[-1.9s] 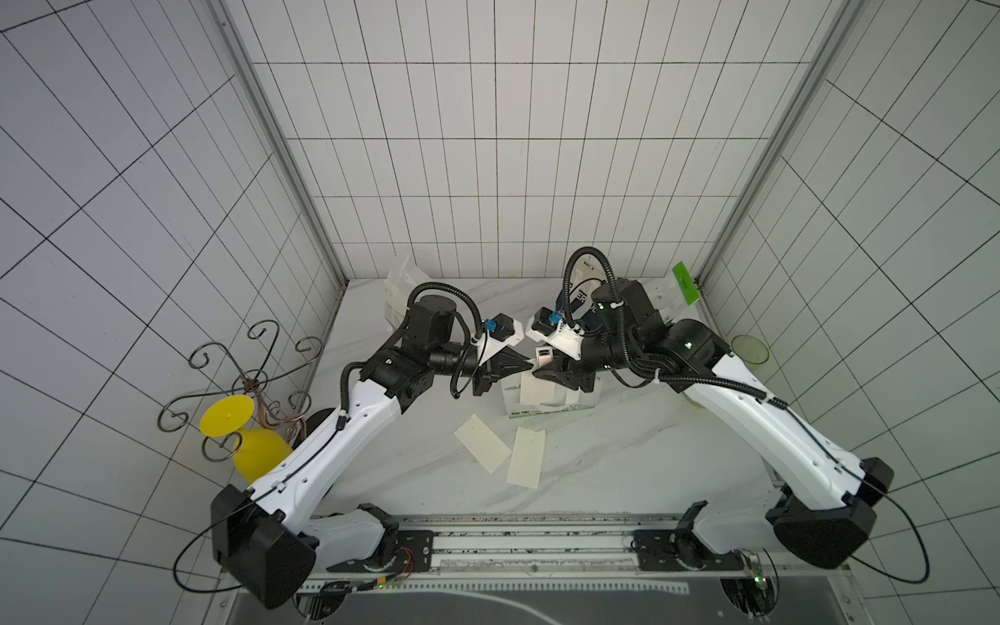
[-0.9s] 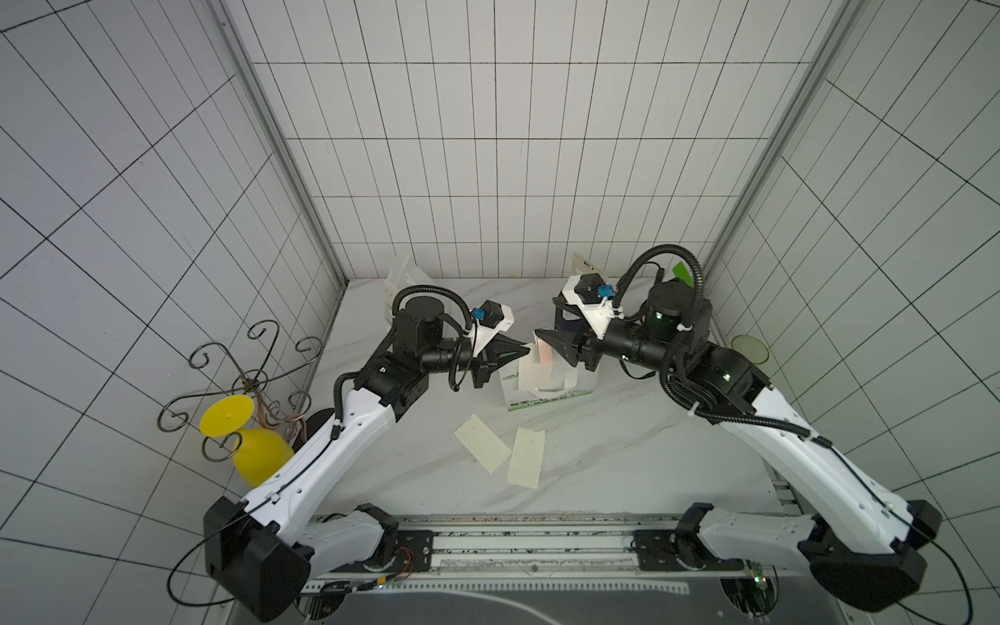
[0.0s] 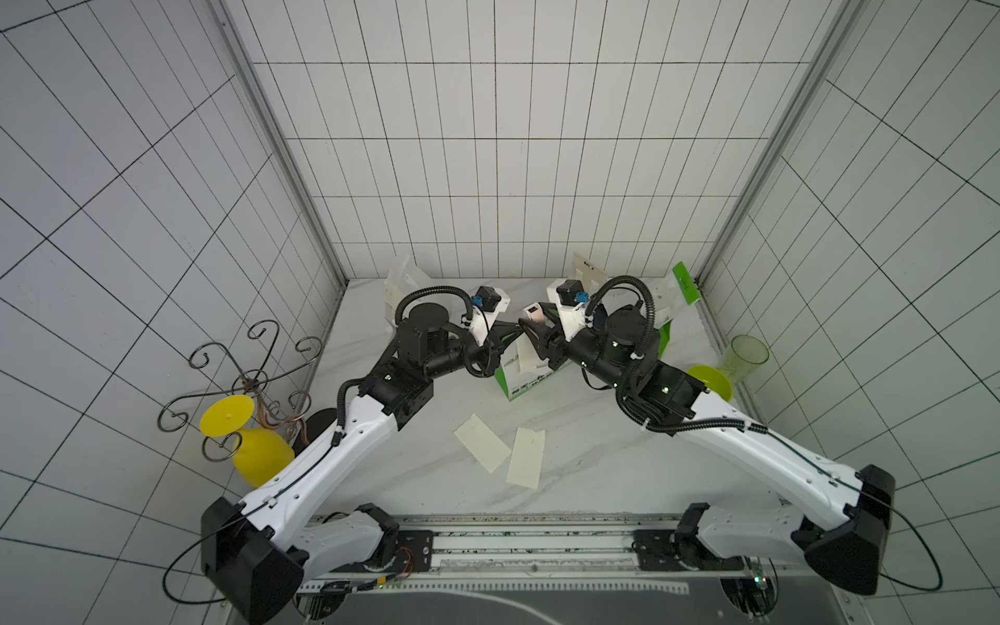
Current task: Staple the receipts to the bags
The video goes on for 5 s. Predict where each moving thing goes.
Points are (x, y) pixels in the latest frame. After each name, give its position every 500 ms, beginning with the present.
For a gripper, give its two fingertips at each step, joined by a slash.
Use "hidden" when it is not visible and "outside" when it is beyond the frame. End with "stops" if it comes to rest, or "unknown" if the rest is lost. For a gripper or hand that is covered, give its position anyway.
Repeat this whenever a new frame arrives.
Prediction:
green and white paper bag: (536, 353) (534, 353) (518, 334) (503, 320) (491, 314) stops
pink stapler: (536, 317) (534, 309) (572, 303) (593, 309) (587, 337) (602, 392) (614, 415) stops
cream paper receipt: (530, 347) (530, 345) (511, 323) (496, 306) (486, 298) stops
robot's left gripper: (522, 328)/(522, 329) (522, 328)/(523, 329) (507, 316)/(508, 317) (473, 289)/(474, 289) (459, 284)/(482, 287) (413, 259)/(452, 261) (416, 279)/(453, 279) (419, 283)/(456, 283) (436, 287)/(471, 289) (440, 283)/(475, 287) (446, 290)/(481, 294)
robot's right gripper: (520, 320)/(538, 307) (526, 307)/(536, 301) (569, 283)/(580, 279) (578, 313)/(589, 310) (579, 334)/(589, 331) (593, 391)/(602, 390) (610, 414)/(619, 415) (607, 399)/(628, 400) (598, 288)/(620, 288) (597, 277)/(611, 277) (597, 269)/(598, 269)

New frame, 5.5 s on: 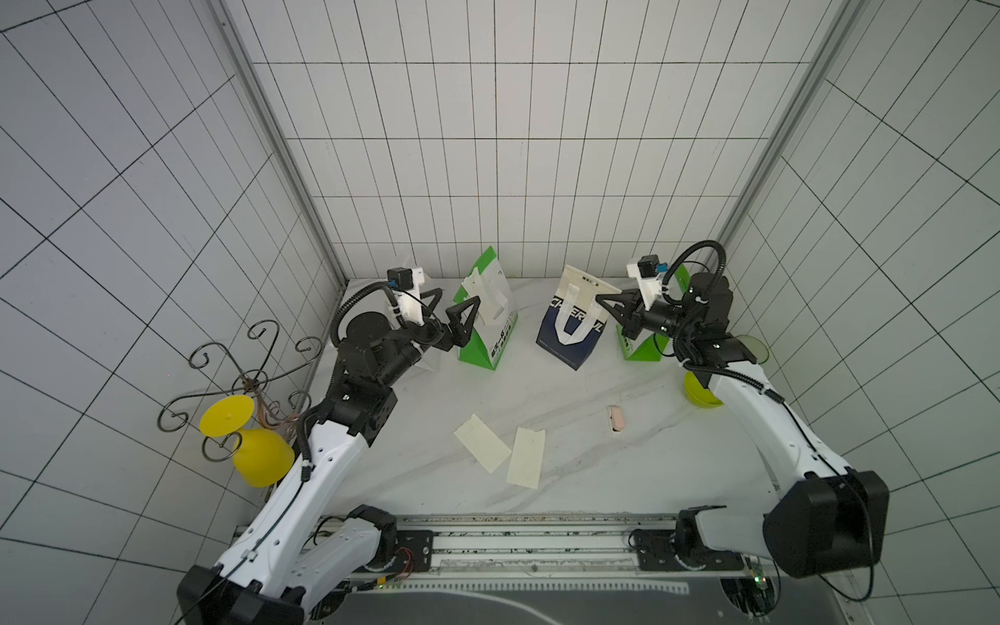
navy and cream bag with white handles: (575, 317) (542, 378) (528, 373) stops
robot's left gripper: (441, 291)/(477, 299) (442, 297)/(478, 305) (442, 298)/(478, 308) (439, 298)/(476, 308) (428, 321)/(465, 328) (426, 326)/(463, 333) (427, 326)/(464, 334) (427, 327)/(464, 334) (439, 329)/(475, 341) (477, 339)/(504, 361) (473, 340)/(501, 364)
robot's right gripper: (598, 297)/(598, 296) (555, 350)/(555, 349) (538, 357)/(538, 344) (556, 313)/(568, 295) (554, 409)/(567, 405) (539, 439)/(553, 435) (534, 440)/(548, 437) (536, 439)/(541, 438) (531, 419)/(531, 419) (542, 422)/(543, 421) (536, 448)/(549, 438)

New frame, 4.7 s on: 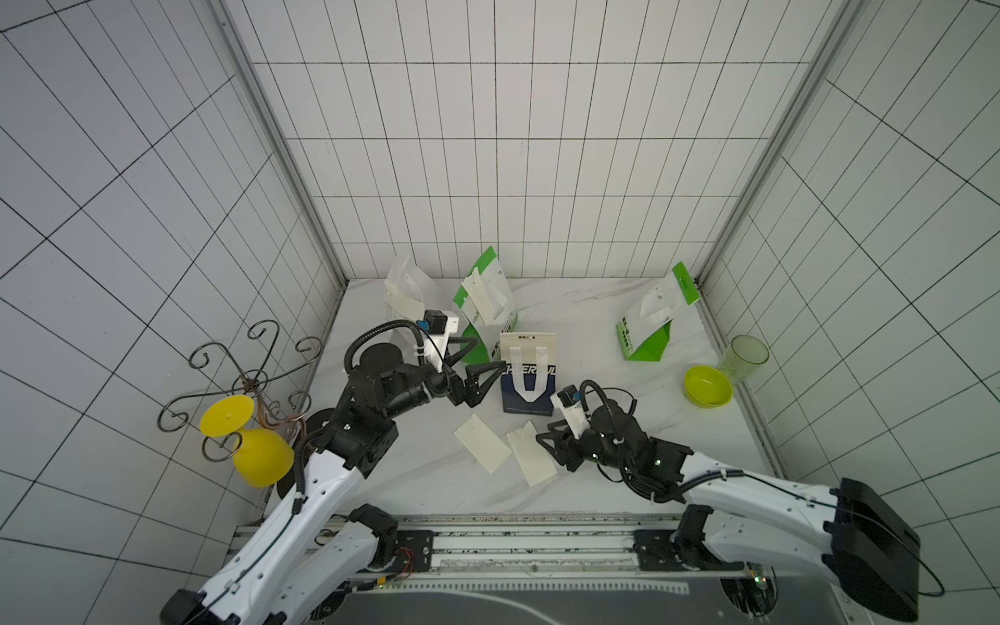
cream paper receipt: (531, 455) (531, 455) (531, 451) (533, 435) (545, 420) (552, 425) (546, 413) (535, 404) (533, 410) (537, 398) (540, 385)
robot's left gripper: (476, 341)/(504, 363) (471, 341)/(499, 365) (470, 341)/(497, 366) (470, 340)/(499, 363) (490, 345)/(512, 372) (518, 371)/(531, 405) (529, 392)/(533, 403) (526, 388)/(527, 389) (526, 397)/(526, 398) (525, 393)/(528, 402) (484, 297)/(511, 313)
robot's right gripper: (536, 439)/(547, 429) (536, 442)/(550, 433) (521, 432)/(530, 427) (528, 417)/(529, 416) (545, 396)/(545, 396) (551, 399)/(552, 397) (551, 387)/(551, 386) (547, 391)/(558, 377) (544, 406)/(551, 388) (542, 397)/(543, 396) (560, 370)/(561, 369)

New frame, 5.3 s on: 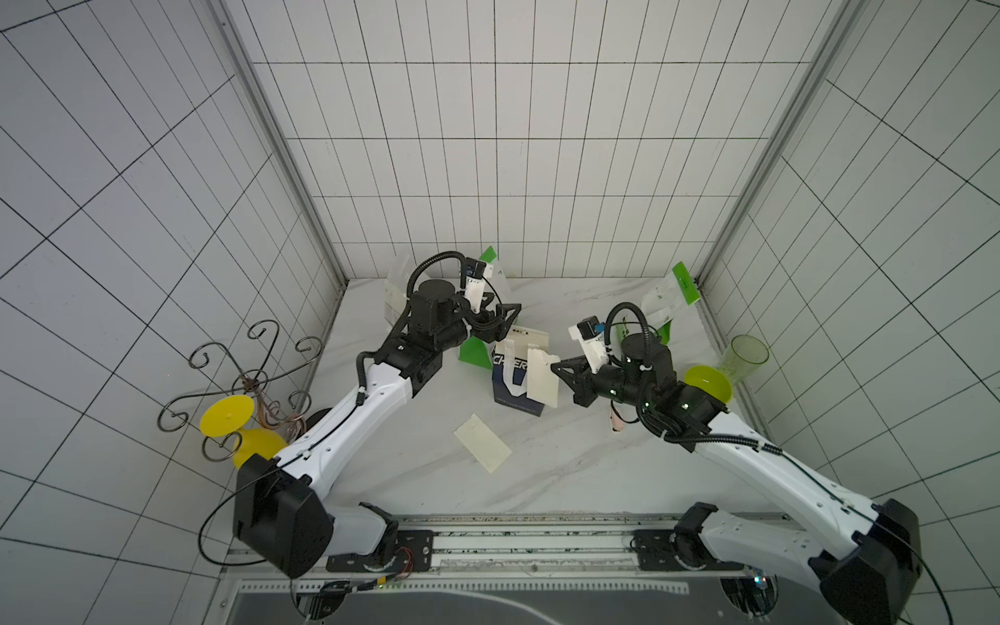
cream paper receipt: (542, 378) (542, 376) (548, 371) (545, 368) (537, 363) (530, 359) (532, 356) (533, 353) stops
robot's left gripper: (494, 296)/(519, 307) (498, 292)/(521, 302) (502, 316)/(522, 323) (479, 302)/(501, 307) (492, 294)/(510, 307) (513, 313)/(526, 327) (516, 320)/(524, 331) (518, 322)/(525, 332) (520, 323)/(527, 332) (519, 320)/(527, 332) (521, 327)/(531, 341)
robot's right gripper: (551, 367)/(552, 366) (551, 362)/(552, 361) (555, 356)/(557, 356) (556, 358)/(558, 357) (543, 357)/(544, 356) (535, 345)/(536, 345) (537, 342)/(538, 341) (539, 337)/(540, 337) stops

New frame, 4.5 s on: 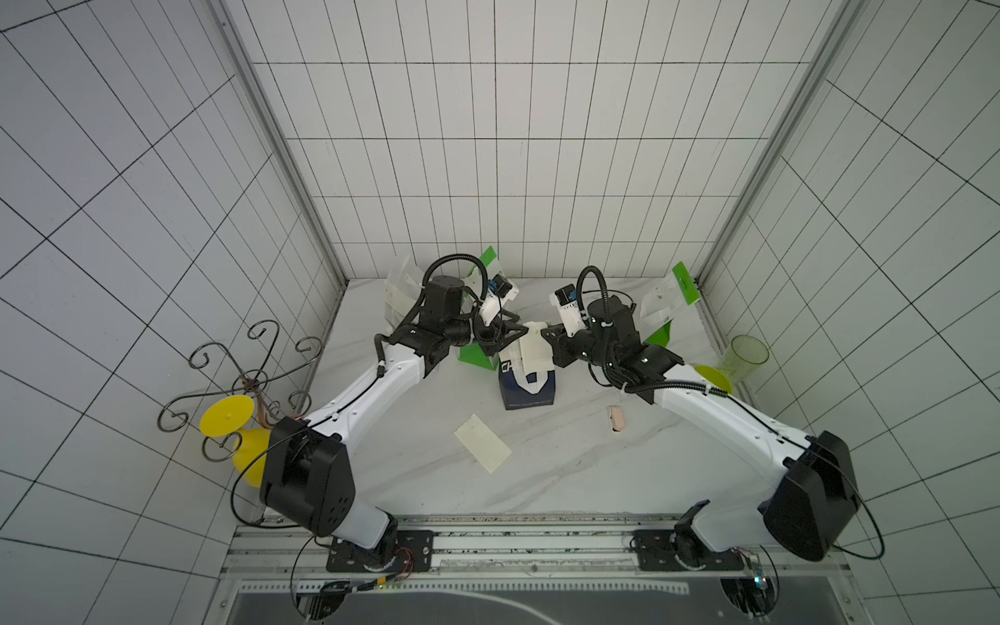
robot's right gripper: (542, 332)/(543, 331) (542, 331)/(543, 330) (545, 334)/(545, 333) (541, 335)/(542, 334) (538, 336)/(539, 335) (539, 331)/(540, 330) (537, 331)/(541, 328) (571, 338)/(593, 332) (601, 396)/(624, 397) (604, 420)/(624, 421) (609, 416)/(619, 416)

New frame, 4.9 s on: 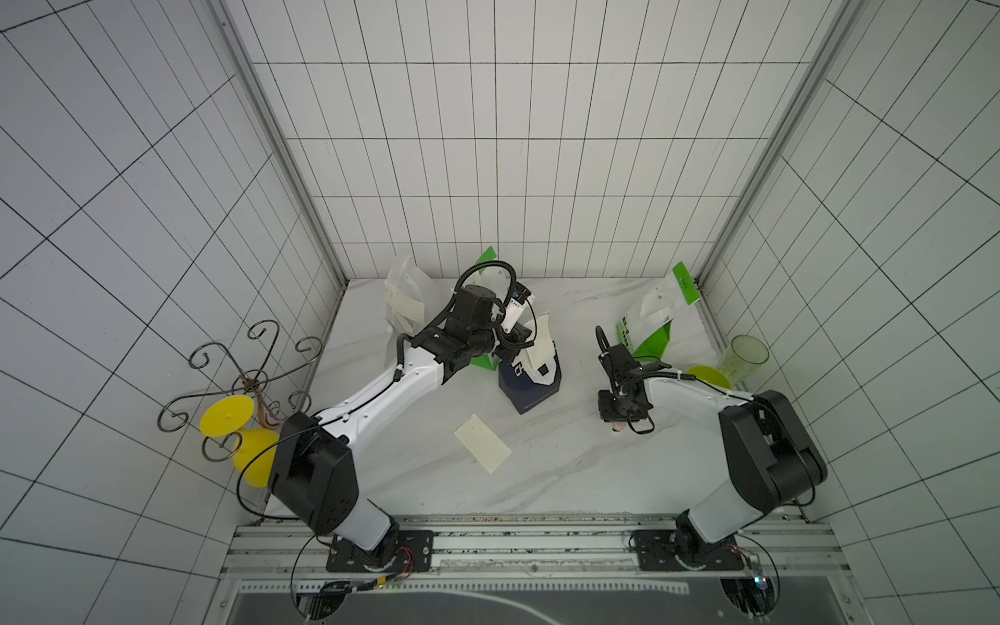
pink stapler: (616, 417) (608, 381) (586, 338) (557, 303) (545, 301) (539, 303) (537, 304) (536, 309) (536, 311) (534, 317) (536, 328)
navy and cream bag with white handles: (530, 367) (530, 367) (530, 367) (529, 368) (533, 373) (538, 378) stops
cream paper receipt: (536, 342) (536, 342) (537, 342) (536, 343) (536, 347) (539, 351) (542, 352) (542, 353) (542, 353) (541, 356) (539, 364)
robot's right gripper: (606, 416)/(621, 417) (609, 402)/(619, 403) (576, 328)/(585, 327) (542, 303)/(550, 300) (537, 296)/(545, 292) (530, 300)/(538, 295) (525, 303)/(534, 298) (525, 308)/(534, 302) (525, 309)/(534, 303) (524, 317)/(532, 313) (523, 330)/(537, 323)

